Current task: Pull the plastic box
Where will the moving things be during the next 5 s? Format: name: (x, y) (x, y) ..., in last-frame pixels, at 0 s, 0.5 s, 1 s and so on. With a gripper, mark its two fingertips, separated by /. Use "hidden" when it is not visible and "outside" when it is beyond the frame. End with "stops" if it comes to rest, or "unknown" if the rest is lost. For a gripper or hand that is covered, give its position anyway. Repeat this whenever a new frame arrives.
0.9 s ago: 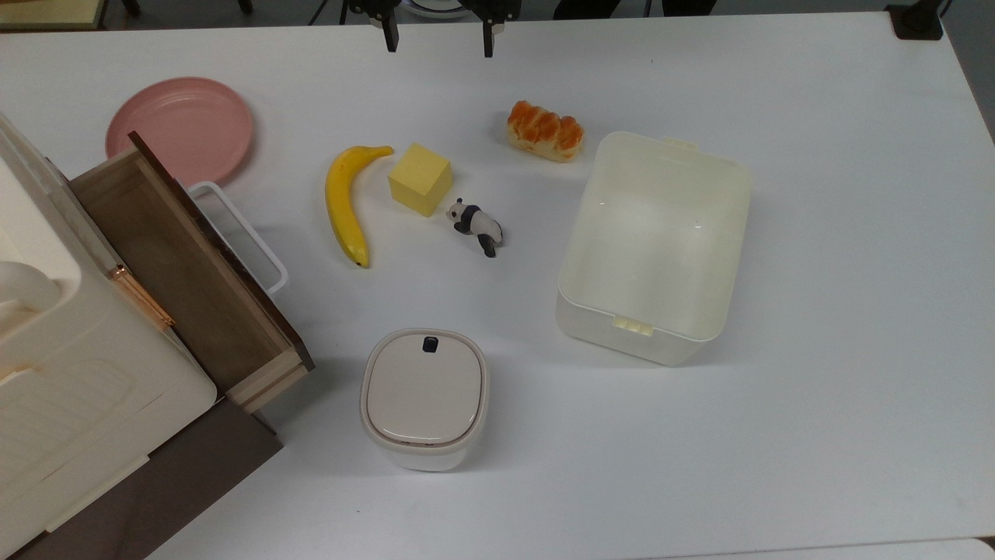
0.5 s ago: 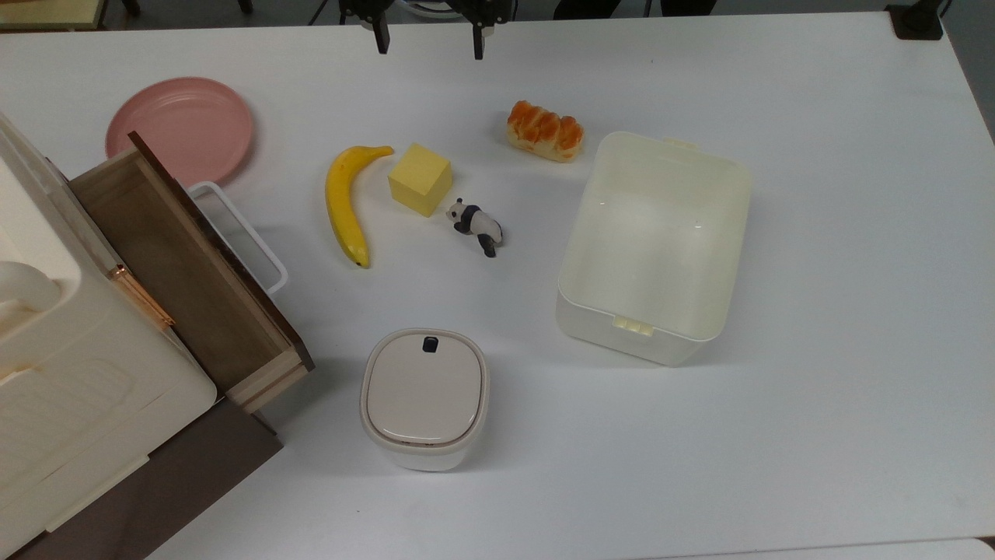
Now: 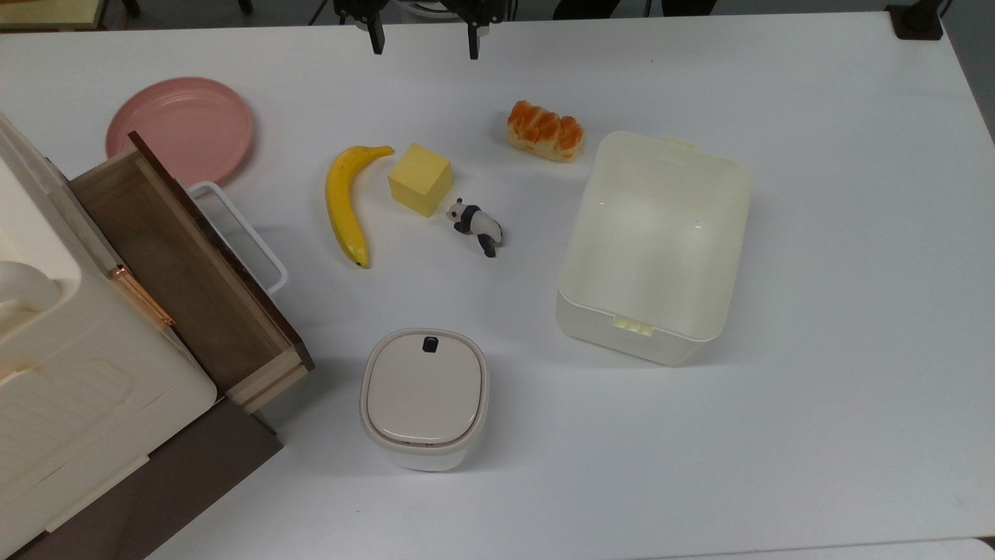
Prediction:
translucent white plastic box: (653, 247) (653, 247) (653, 247) (653, 247) (653, 247) (653, 247) (653, 247) (651, 247) (637, 244) (603, 238) (573, 229)
gripper: (384, 48)/(471, 53) (384, 48)/(471, 53) (392, 49)/(478, 53) (432, 65)/(512, 42) (567, 133)/(611, 84) (608, 204)/(629, 150) (604, 247)/(617, 194) (600, 251)/(616, 198) (577, 227)/(595, 177) (527, 218)/(550, 170) (490, 207)/(516, 161)

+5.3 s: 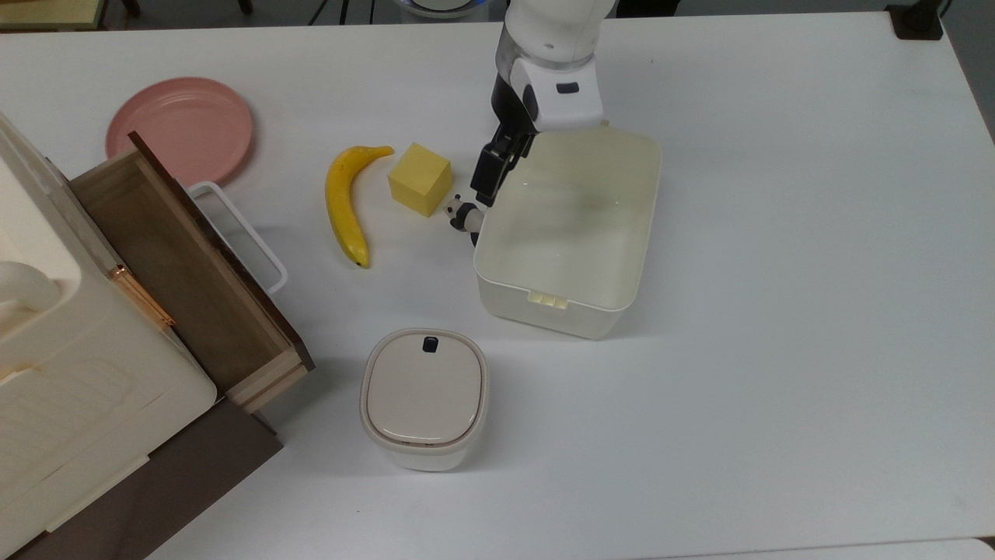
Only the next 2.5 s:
gripper: (485, 201)/(518, 159) (453, 122)/(520, 107) (386, 51)/(468, 62) (356, 50)/(439, 65) stops

